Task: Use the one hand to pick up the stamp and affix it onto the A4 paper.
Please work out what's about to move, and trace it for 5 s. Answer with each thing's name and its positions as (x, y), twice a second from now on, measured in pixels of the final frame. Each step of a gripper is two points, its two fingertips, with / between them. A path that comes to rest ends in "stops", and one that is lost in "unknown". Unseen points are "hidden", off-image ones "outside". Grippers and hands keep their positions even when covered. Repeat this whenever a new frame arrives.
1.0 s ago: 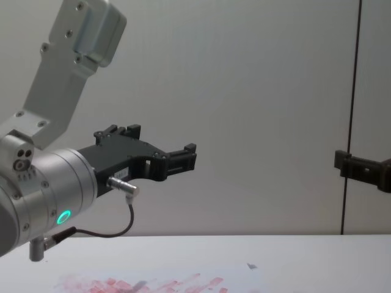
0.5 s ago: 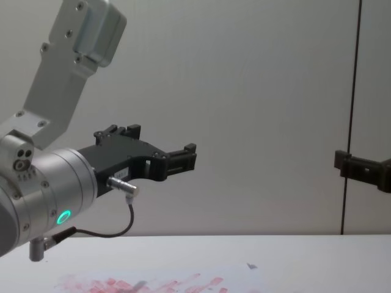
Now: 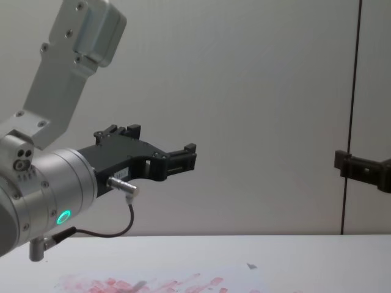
wooden block stamp: hidden hidden hidden hidden hidden hidden hidden hidden hidden (373, 250) (287, 209)
right gripper: (338, 159)/(390, 150) (338, 159)/(390, 150) (345, 167)/(390, 158) (384, 221)/(390, 212) outside outside outside outside outside (371, 256)/(389, 251) (285, 215)/(304, 211)

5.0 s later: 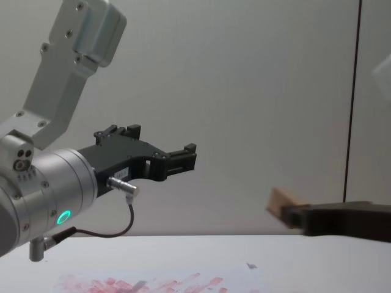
wooden block stamp: (287, 209) (256, 248) (224, 287) (223, 290) (224, 271) (282, 240) (353, 232) (385, 256) hidden hidden hidden
right gripper: (285, 215)/(304, 211) (254, 254)/(272, 251) (222, 292)/(241, 292) (223, 291)/(242, 291) (222, 280)/(241, 274) (280, 248)/(299, 242) (351, 238)/(370, 233) outside outside outside outside

